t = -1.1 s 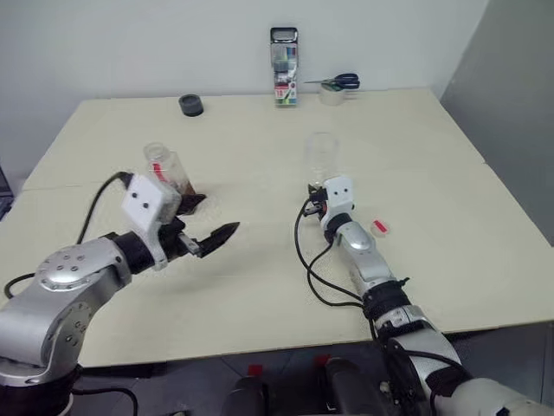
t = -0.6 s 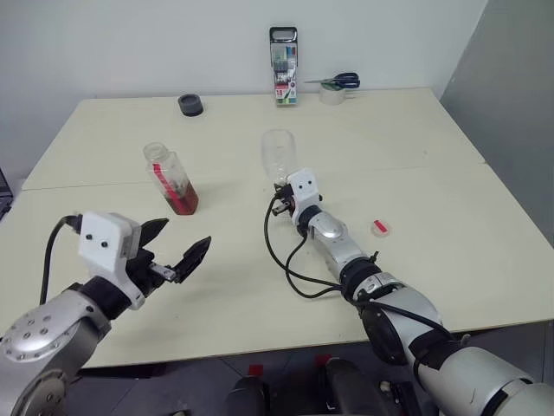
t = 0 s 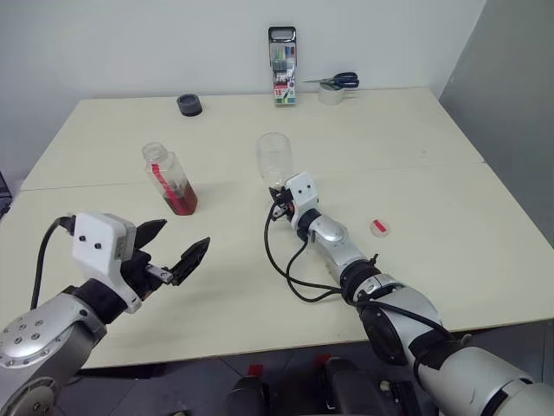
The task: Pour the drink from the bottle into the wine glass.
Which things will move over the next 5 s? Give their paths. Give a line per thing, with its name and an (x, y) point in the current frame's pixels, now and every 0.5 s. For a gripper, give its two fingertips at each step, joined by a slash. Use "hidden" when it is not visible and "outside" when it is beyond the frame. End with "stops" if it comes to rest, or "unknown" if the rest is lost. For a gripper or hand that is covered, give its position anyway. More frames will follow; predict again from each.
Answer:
clear wine glass: (276, 169) (278, 169) (290, 171) (292, 171) (294, 170) stops
clear bottle with red stripe: (171, 179) (171, 179) (181, 177) (183, 176) (185, 174) (188, 172) (189, 172) (194, 171) (215, 129) (241, 115) (250, 110)
left gripper: (167, 220)/(209, 237) (177, 218)/(217, 237) (148, 198)/(189, 208) (142, 199)/(184, 202) (154, 184)/(194, 188) (165, 172)/(203, 179) (171, 174)/(206, 178) (176, 173)/(207, 177) (199, 129)/(225, 140) (227, 105)/(240, 127) (241, 96)/(245, 123)
right gripper: (270, 188)/(283, 184) (257, 192)/(290, 179) (287, 226)/(313, 207) (309, 224)/(330, 190) (315, 211)/(338, 176) (319, 206)/(345, 172) (324, 205)/(351, 172) (326, 202)/(355, 171) (323, 191)/(353, 161) (313, 168)/(347, 141) (310, 164)/(345, 138)

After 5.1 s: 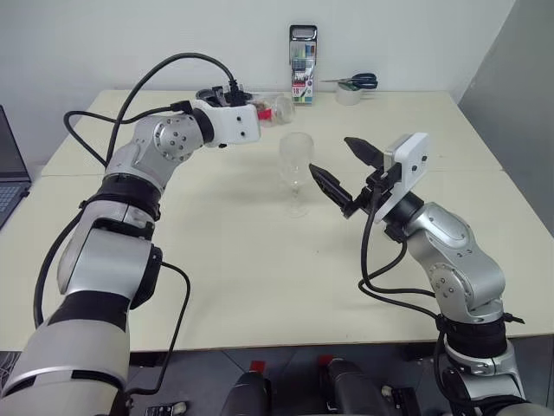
clear bottle with red stripe: (251, 110) (255, 112) (255, 109) (254, 110) (254, 106) (255, 99) (255, 100) (255, 105) (241, 89) (174, 141) (181, 174)
left gripper: (243, 95)/(246, 122) (248, 96)/(242, 122) (249, 93)/(242, 120) (248, 94)/(240, 120) (248, 89)/(240, 115) (250, 83)/(240, 108) (250, 84)/(240, 110) (251, 89)/(249, 116) (224, 81)/(247, 103) (158, 151)/(189, 149) (164, 178)/(195, 180)
right gripper: (309, 164)/(345, 138) (309, 164)/(345, 138) (308, 163)/(344, 137) (308, 162)/(344, 136) (308, 163)/(343, 137) (308, 163)/(343, 137) (308, 164)/(343, 137) (307, 162)/(343, 136) (306, 170)/(338, 140) (306, 247)/(322, 201) (301, 242)/(319, 198)

